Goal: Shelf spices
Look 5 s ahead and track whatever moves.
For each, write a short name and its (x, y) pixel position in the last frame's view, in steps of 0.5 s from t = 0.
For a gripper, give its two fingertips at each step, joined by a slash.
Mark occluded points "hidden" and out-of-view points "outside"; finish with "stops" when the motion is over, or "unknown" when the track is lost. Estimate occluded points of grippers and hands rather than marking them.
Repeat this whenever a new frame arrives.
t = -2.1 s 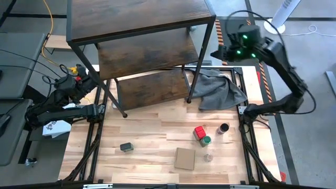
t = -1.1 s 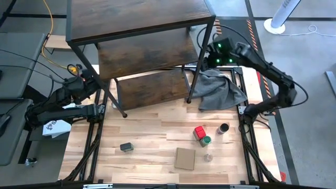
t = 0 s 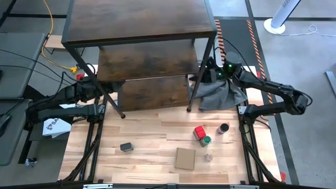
wooden shelf with black frame: (143, 53) (144, 54) (147, 55) (148, 57) (148, 58) (149, 59) (155, 62) (157, 64) (157, 64) (156, 61) (155, 59)
robot's left gripper: (125, 81)/(125, 81) (128, 84)/(128, 84) (131, 91)/(131, 91) (128, 86)/(128, 86) (112, 89)/(112, 89) (102, 125)/(102, 125) (92, 135)/(92, 135) (94, 178)/(94, 178) (140, 137)/(140, 137) (134, 116)/(134, 116) (122, 139)/(122, 139)
robot's right gripper: (189, 79)/(189, 79) (197, 85)/(197, 85) (197, 88)/(197, 88) (197, 98)/(197, 98) (205, 95)/(205, 95) (232, 120)/(232, 120) (235, 127)/(235, 127) (234, 126)/(234, 126) (229, 117)/(229, 117) (228, 117)/(228, 117) (235, 147)/(235, 147)

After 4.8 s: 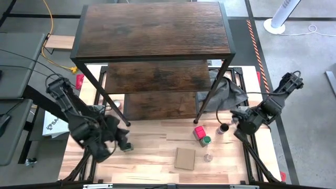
purple spice bottle with black cap: (223, 129) (223, 129) (223, 129) (223, 129) (223, 129) hidden hidden hidden (208, 136) (195, 137) (180, 139)
robot's left gripper: (129, 130)/(129, 130) (110, 151)/(110, 151) (115, 145)/(115, 145) (121, 136)/(122, 140) (120, 129)/(125, 139) (119, 130)/(124, 139) (119, 131)/(125, 140) (123, 138)/(128, 147) (145, 146)/(148, 157) (168, 133)/(169, 147) (174, 133)/(175, 147)
robot's right gripper: (236, 132)/(236, 132) (227, 163)/(227, 163) (227, 152)/(227, 152) (231, 141)/(233, 135) (227, 135)/(233, 123) (219, 132)/(227, 122) (218, 132)/(226, 124) (220, 130)/(226, 126) (220, 136)/(224, 131) (193, 143)/(196, 136) (180, 143)/(183, 136)

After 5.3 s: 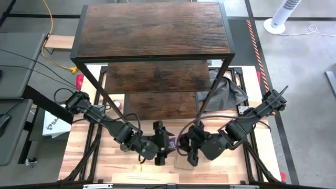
wooden shelf with black frame: (155, 59) (155, 59) (155, 59) (154, 59) (150, 58) (146, 56) stops
purple spice bottle with black cap: (177, 142) (175, 141) (165, 137) (148, 125) (141, 109) (137, 101) (138, 97) (140, 97) (137, 96) (143, 111) (150, 125)
robot's left gripper: (174, 135)/(175, 149) (174, 138)/(175, 145) (160, 137)/(163, 143) (149, 121)/(153, 125) (140, 107)/(145, 109) (135, 99)/(141, 101) (132, 101)/(143, 103) (131, 97)/(142, 99) (132, 93)/(143, 94) (135, 98)/(141, 99) (149, 122)/(152, 127)
robot's right gripper: (177, 146)/(179, 138) (177, 145)/(180, 137) (182, 146)/(186, 132) (186, 137)/(192, 124) (187, 129)/(194, 116) (187, 125)/(194, 113) (187, 125)/(194, 113) (186, 121)/(194, 109) (185, 121)/(193, 109) (186, 121)/(194, 109) (195, 140)/(198, 126)

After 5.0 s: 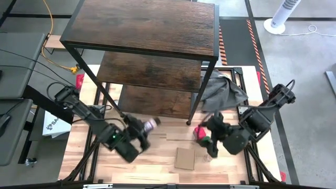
purple spice bottle with black cap: (150, 125) (167, 138) (172, 142) (174, 139) (177, 139) (180, 142) (174, 146) hidden hidden (157, 128) (135, 114)
robot's left gripper: (149, 122)/(152, 127) (165, 131)/(167, 138) (173, 138)/(174, 145) (175, 138)/(176, 145) (165, 135)/(167, 150) (170, 132)/(170, 147) (175, 139)/(173, 153) (175, 139)/(175, 150) (172, 140)/(172, 146) (161, 135)/(162, 141) (137, 109)/(140, 112)
robot's right gripper: (195, 140)/(198, 126) (184, 145)/(187, 129) (179, 151)/(180, 134) (176, 144)/(177, 135) (182, 146)/(182, 136) (184, 145)/(184, 136) (177, 148)/(176, 139) (173, 148)/(173, 139) (174, 147)/(174, 136) (181, 143)/(182, 132) (181, 133)/(184, 122)

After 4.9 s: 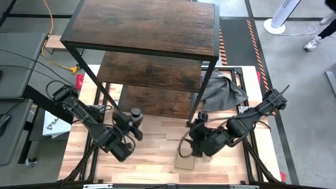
purple spice bottle with black cap: (136, 116) (129, 103) (128, 99) (128, 97) (128, 98) (128, 98) (122, 97) stops
robot's left gripper: (140, 113)/(144, 116) (130, 97)/(134, 100) (129, 92)/(133, 94) (125, 88)/(135, 92) (124, 89)/(135, 93) (123, 95)/(134, 99) (116, 96)/(127, 99) (115, 99)/(126, 102) (117, 108)/(129, 111) (125, 118)/(135, 123) (136, 115)/(144, 121)
robot's right gripper: (183, 138)/(185, 127) (179, 121)/(184, 111) (180, 120)/(184, 110) (180, 119)/(184, 109) (180, 118)/(185, 108) (180, 118)/(185, 108) (180, 117)/(185, 107) (180, 116)/(185, 106) (180, 120)/(184, 111) (183, 113)/(184, 113) (188, 102)/(188, 102)

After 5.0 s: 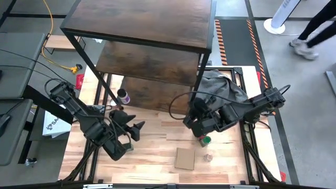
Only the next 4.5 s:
wooden shelf with black frame: (144, 52) (152, 48) stops
green spice bottle: (205, 141) (205, 141) hidden hidden hidden hidden hidden hidden (186, 132) (178, 130)
robot's left gripper: (136, 115)/(144, 121) (149, 114)/(157, 121) (154, 119)/(161, 129) (155, 125)/(160, 135) (161, 128)/(164, 140) (161, 128)/(165, 139) (160, 126)/(165, 137) (160, 127)/(164, 138) (168, 121)/(169, 137) (174, 122)/(173, 136)
robot's right gripper: (188, 102)/(188, 102) (200, 91)/(200, 91) (202, 121)/(202, 120) (202, 147)/(212, 141) (201, 142)/(211, 135) (202, 144)/(212, 138) (200, 145)/(209, 139) (204, 145)/(208, 141) (188, 138)/(191, 132) (177, 133)/(180, 126)

